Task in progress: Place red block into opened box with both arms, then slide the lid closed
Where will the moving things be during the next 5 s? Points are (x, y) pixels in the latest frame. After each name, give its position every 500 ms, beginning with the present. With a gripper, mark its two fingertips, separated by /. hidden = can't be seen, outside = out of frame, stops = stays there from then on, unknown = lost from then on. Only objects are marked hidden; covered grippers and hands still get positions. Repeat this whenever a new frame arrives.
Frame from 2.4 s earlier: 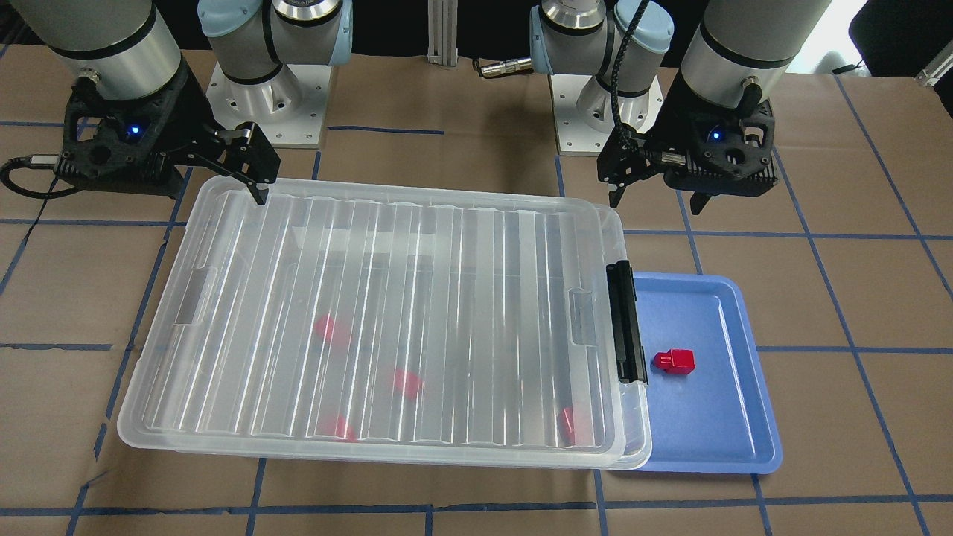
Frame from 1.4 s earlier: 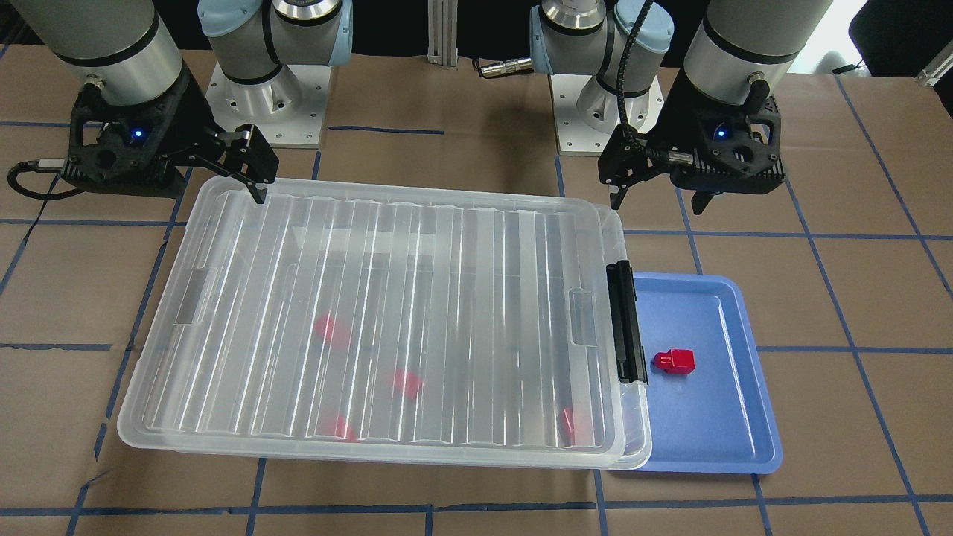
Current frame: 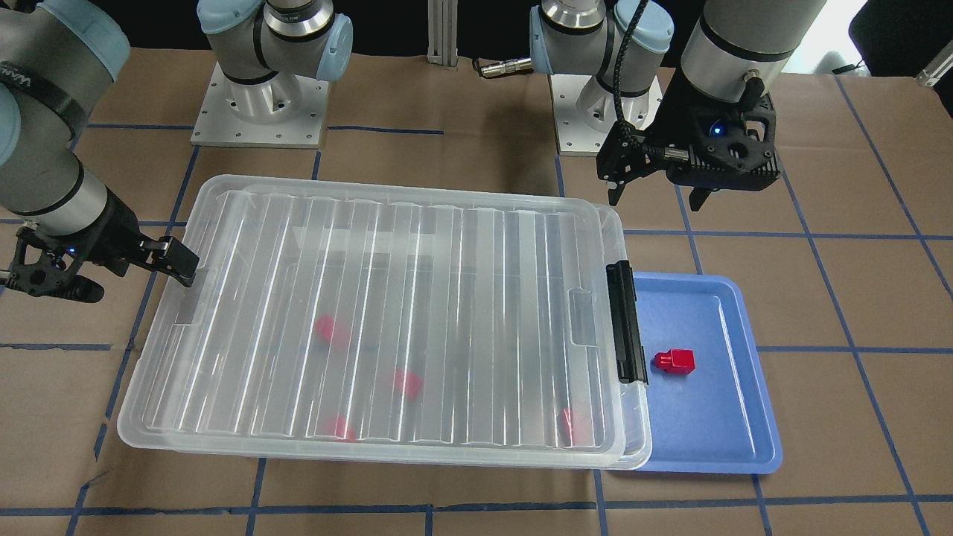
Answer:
clear ribbed plastic lid: (387, 317) (383, 317) (368, 317) (332, 315) (299, 313) (270, 311) (241, 308) stops
robot's left gripper: (688, 207)/(614, 202) (687, 206)/(613, 201) (688, 205)/(614, 200) (687, 208)/(613, 197) (698, 223)/(626, 197) (734, 238)/(670, 197) (735, 275)/(681, 229) (731, 305)/(689, 256) (718, 334)/(693, 284) (702, 368)/(688, 318) (682, 381)/(671, 335)
robot's right gripper: (188, 280)/(127, 270) (192, 276)/(129, 272) (176, 278)/(109, 277) (138, 279)/(71, 273) (111, 276)/(45, 270) (82, 271)/(15, 266) (52, 266)/outside (39, 257)/outside (76, 235)/(1, 224) (189, 206)/(110, 197) (246, 195)/(167, 189)

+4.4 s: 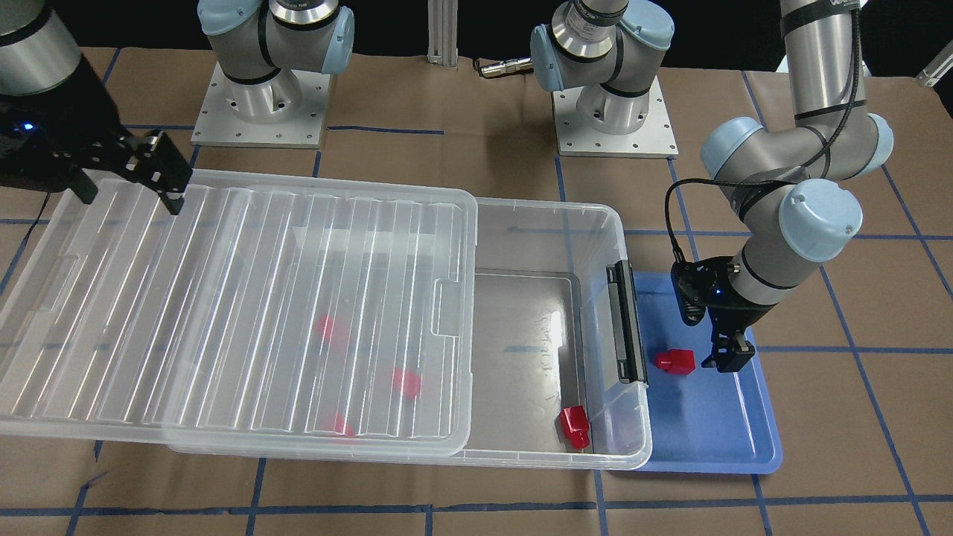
red block: (675, 362) (675, 362) (675, 347) (675, 323) (676, 299) (611, 297) (559, 327) (536, 342) stops
robot's left gripper: (706, 361)/(691, 311) (683, 381)/(672, 334) (681, 378)/(673, 342) (691, 351)/(686, 331) (674, 304)/(668, 282) (587, 318)/(580, 297) (548, 344)/(543, 323) (540, 353)/(536, 334) (541, 362)/(534, 324) (554, 343)/(540, 290) (579, 299)/(552, 243)
robot's right gripper: (164, 211)/(85, 200) (241, 196)/(163, 190) (260, 191)/(181, 187) (263, 192)/(184, 188) (264, 192)/(184, 189) (264, 192)/(185, 189) (264, 192)/(185, 189) (264, 193)/(185, 189) (263, 193)/(184, 189) (263, 193)/(184, 189) (233, 201)/(153, 197)

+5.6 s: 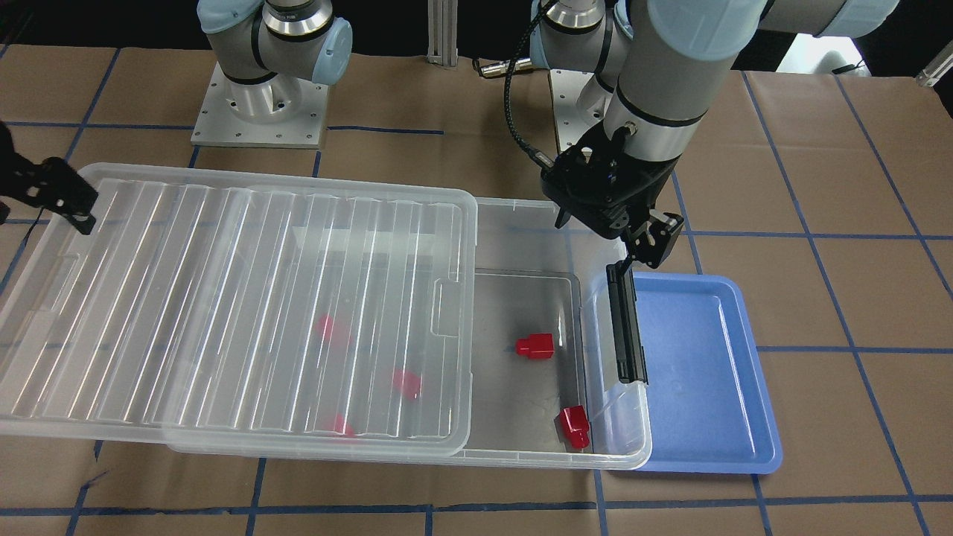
clear ribbed plastic lid: (238, 308) (238, 308) (238, 308) (239, 308) (239, 308) (251, 309) (277, 311) (305, 312) (330, 313) (353, 314) (376, 315)
robot's left gripper: (622, 270)/(564, 227) (673, 245)/(599, 220) (689, 229)/(613, 218) (691, 226)/(615, 216) stops
robot's right gripper: (88, 227)/(8, 217) outside outside outside (19, 264)/outside (40, 267)/outside (71, 262)/(6, 259) (98, 263)/(33, 262) (119, 267)/(54, 268) (140, 271)/(76, 273) (157, 273)/(93, 276)

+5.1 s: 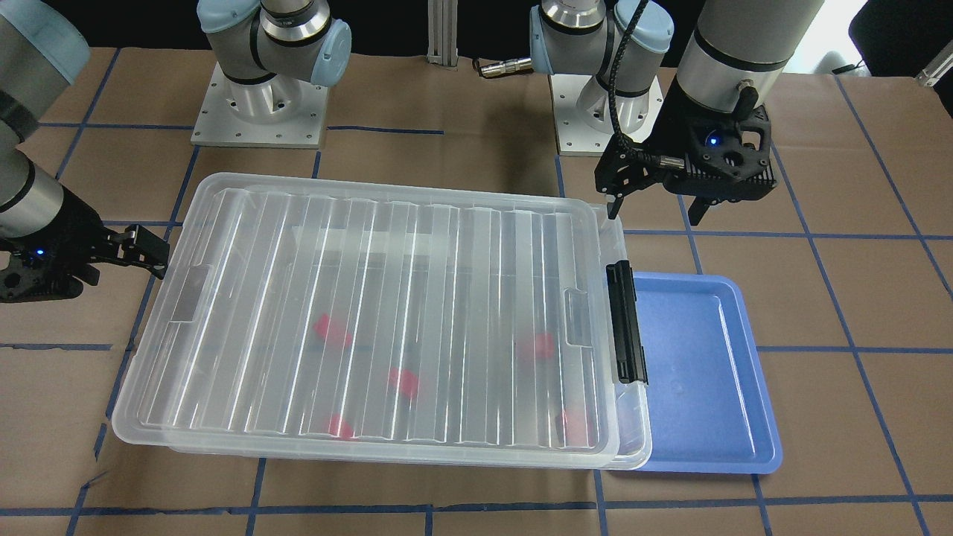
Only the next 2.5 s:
clear ribbed plastic lid: (380, 316) (391, 316) (402, 317) stops
robot's right gripper: (161, 273)/(97, 277) (182, 273)/(120, 280) (167, 273)/(99, 279) (176, 240)/(100, 245) (253, 204)/(172, 203) (261, 201)/(180, 197)

